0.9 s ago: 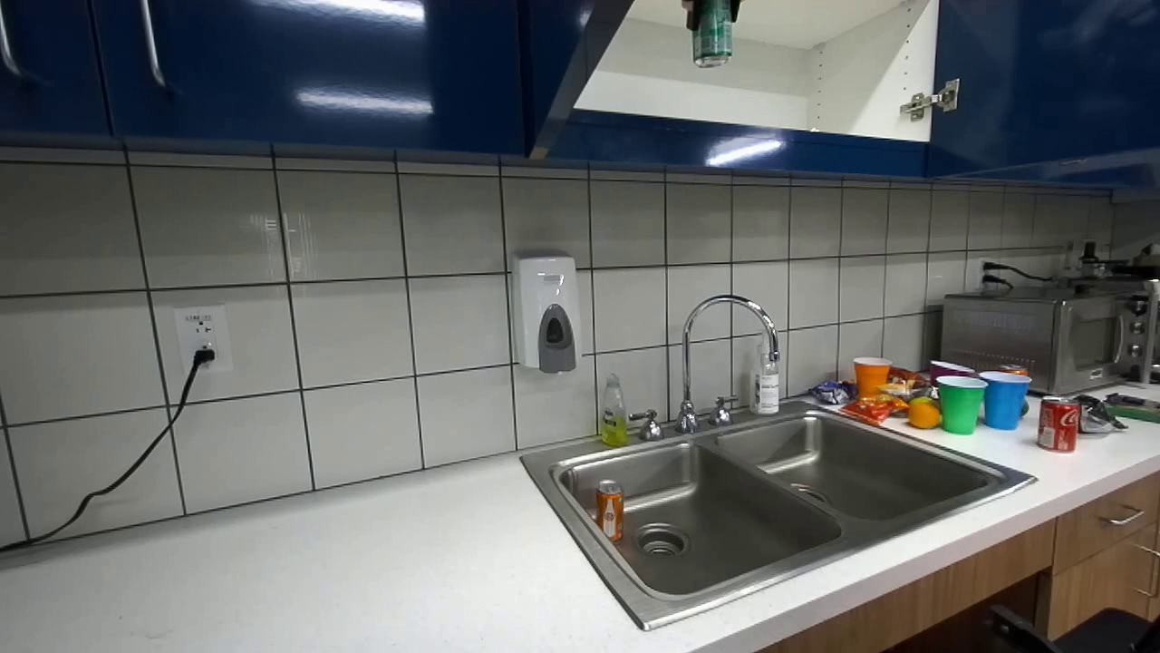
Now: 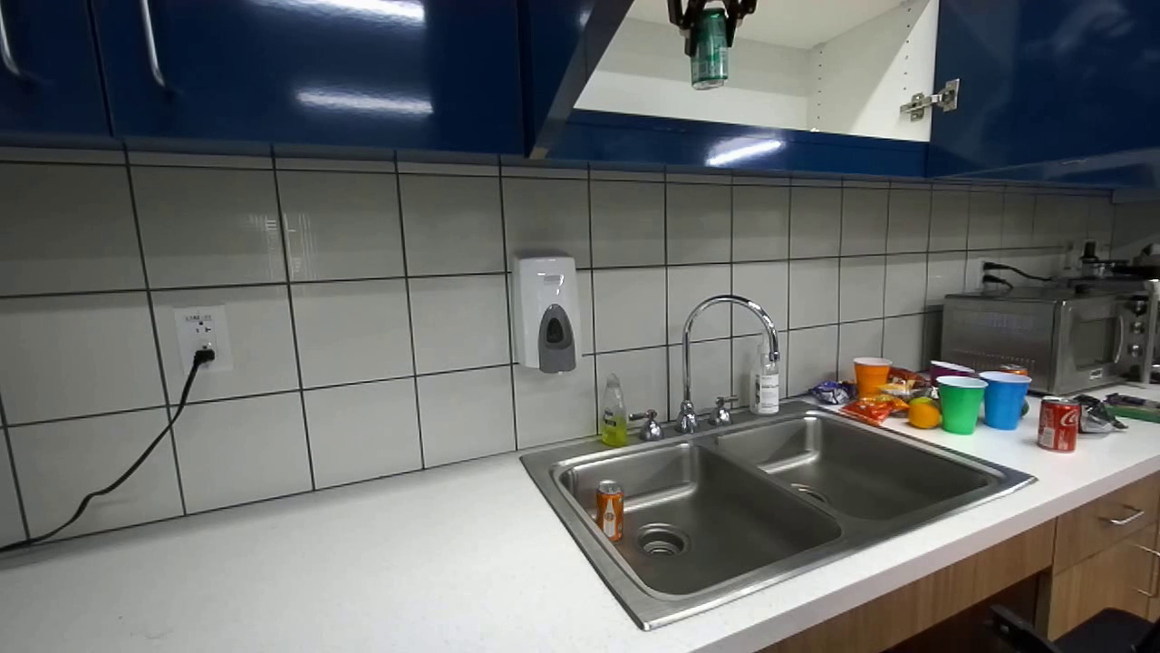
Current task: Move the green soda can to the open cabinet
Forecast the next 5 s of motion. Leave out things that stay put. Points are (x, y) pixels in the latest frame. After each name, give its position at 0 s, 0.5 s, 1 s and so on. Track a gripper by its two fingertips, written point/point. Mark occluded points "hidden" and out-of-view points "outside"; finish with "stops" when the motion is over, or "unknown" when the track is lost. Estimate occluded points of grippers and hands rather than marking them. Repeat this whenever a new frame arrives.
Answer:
green soda can: (709, 53) (707, 64) (707, 71) (709, 77) (711, 84) (713, 90) stops
gripper: (726, 47)/(693, 55) (725, 58)/(693, 66) (724, 65)/(692, 73) (725, 74)/(694, 82) (727, 80)/(696, 89) (730, 88)/(699, 96) (732, 94)/(701, 102) (736, 94)/(699, 104) (740, 94)/(694, 105) (740, 86)/(692, 93) (756, 63)/(704, 69)

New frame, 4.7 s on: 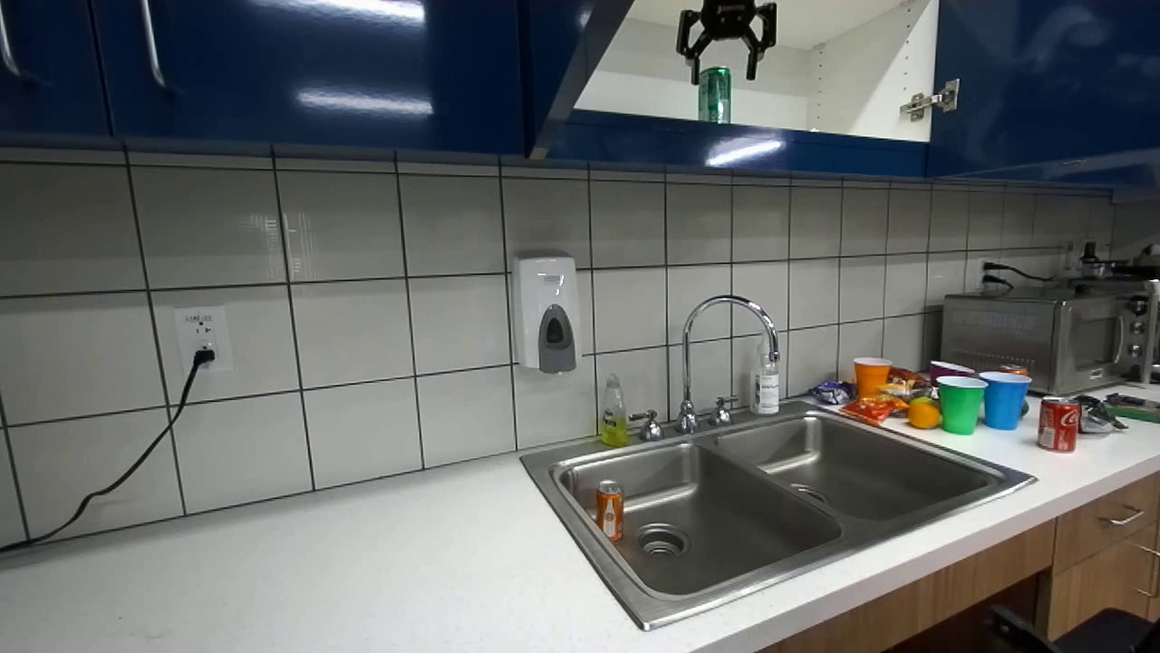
gripper: (749, 79)/(699, 85) (752, 44)/(699, 49) (755, 6)/(697, 8) outside (772, 36)/(711, 42) (773, 69)/(709, 77) (808, 98)/(741, 111) (837, 147)/(770, 163) (842, 207)/(777, 223) (839, 251)/(776, 266) (836, 261)/(774, 275)

